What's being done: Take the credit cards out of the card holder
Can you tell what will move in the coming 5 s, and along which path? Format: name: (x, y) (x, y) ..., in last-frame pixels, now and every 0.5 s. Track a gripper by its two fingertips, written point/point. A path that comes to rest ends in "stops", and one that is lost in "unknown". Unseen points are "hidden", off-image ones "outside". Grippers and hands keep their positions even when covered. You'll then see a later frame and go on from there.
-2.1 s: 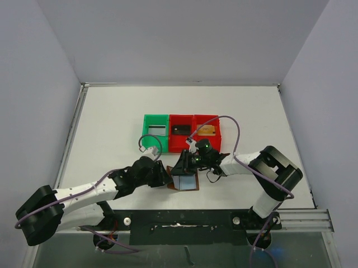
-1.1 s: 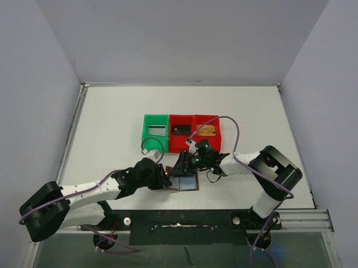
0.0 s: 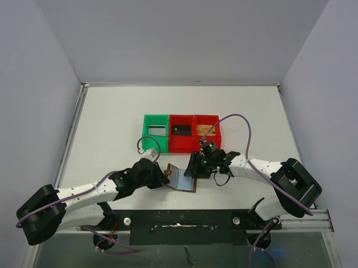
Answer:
robot's right gripper: (185, 175)/(191, 177) (181, 173)/(186, 175) (177, 173)/(182, 174) (186, 174)/(196, 177) (186, 177)/(190, 178) (182, 175)/(185, 176) (177, 175)/(182, 175) (188, 168)/(195, 169) (187, 177)/(193, 178) (183, 177)/(188, 178) (174, 176)/(179, 177)

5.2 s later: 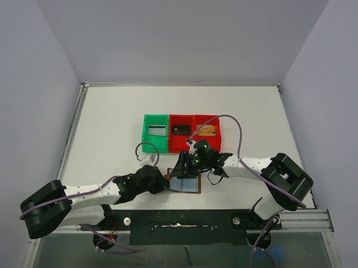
robot's right gripper: (171, 175)/(176, 177) (185, 174)/(194, 176) (186, 177)/(194, 179) (181, 176)/(188, 178) (170, 175)/(177, 176) (167, 175)/(173, 176) (167, 176)/(174, 177) (170, 173)/(177, 174) (188, 178)/(196, 180) stops

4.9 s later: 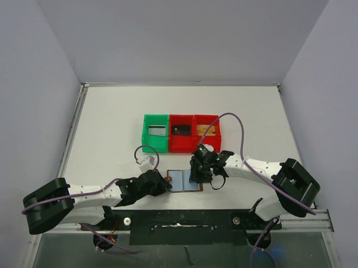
robot's right gripper: (190, 181)/(196, 182) (191, 179)/(195, 180) (194, 178)/(194, 178) (187, 180)/(193, 180) (187, 175)/(194, 177) (189, 180)/(199, 181) (190, 181)/(196, 181) (189, 179)/(194, 179) (185, 179)/(186, 179) (181, 177)/(185, 178) (180, 176)/(183, 177)

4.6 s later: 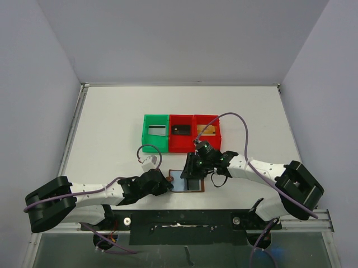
robot's left gripper: (173, 186)/(173, 186) (173, 186)/(173, 186) (172, 186)/(173, 186) (163, 181)/(169, 179) (174, 177)/(174, 176) (172, 179)/(172, 179) (164, 181)/(169, 180) (152, 185)/(157, 183) (171, 173)/(175, 172) (170, 187)/(171, 187) (176, 185)/(176, 185)

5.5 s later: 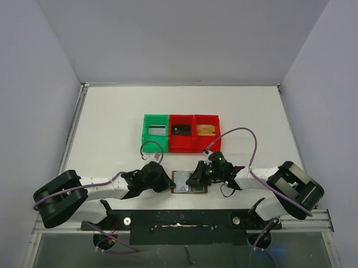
brown leather card holder: (189, 182) (186, 184) (186, 185) (186, 185) (186, 184) (186, 184) (186, 184) (185, 183) (182, 181) (179, 180) (179, 179)
robot's left gripper: (175, 185)/(175, 185) (171, 186)/(171, 186) (167, 189)/(168, 189) (173, 184)/(179, 183) (178, 184)/(178, 184) (178, 184)/(178, 184) (177, 183)/(177, 183) (173, 184)/(176, 183) (172, 182)/(176, 181) (170, 178)/(175, 177) (172, 178)/(175, 177)
robot's right gripper: (186, 183)/(186, 183) (185, 184)/(185, 184) (187, 186)/(188, 186) (187, 185)/(187, 185) (186, 183)/(187, 184) (188, 183)/(189, 183) (191, 183)/(191, 183) (194, 185)/(194, 185) (187, 180)/(187, 180) (182, 180)/(182, 180) (183, 178)/(183, 178)

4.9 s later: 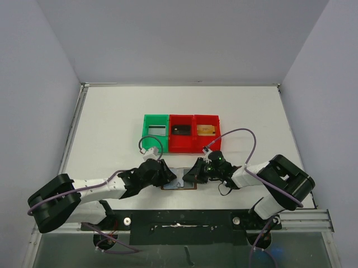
silver credit card: (178, 179) (178, 179) (177, 179) (175, 179) (176, 180) (182, 178) (187, 161) (181, 145) hidden hidden hidden
robot's left gripper: (171, 178)/(176, 176) (170, 179)/(171, 179) (169, 180)/(169, 180) (169, 180)/(169, 180) (168, 181)/(168, 181) (167, 181)/(167, 181) (159, 176)/(164, 175) (138, 169)/(149, 164) (133, 177)/(144, 170) (131, 176)/(141, 167) (128, 174)/(139, 165)
robot's right gripper: (183, 178)/(183, 178) (184, 177)/(185, 178) (179, 176)/(180, 176) (179, 179)/(180, 179) (177, 180)/(177, 180) (182, 183)/(182, 183) (188, 168)/(188, 168) (181, 147)/(181, 147) (159, 127)/(159, 127) (160, 124)/(160, 124) (161, 124)/(161, 124)

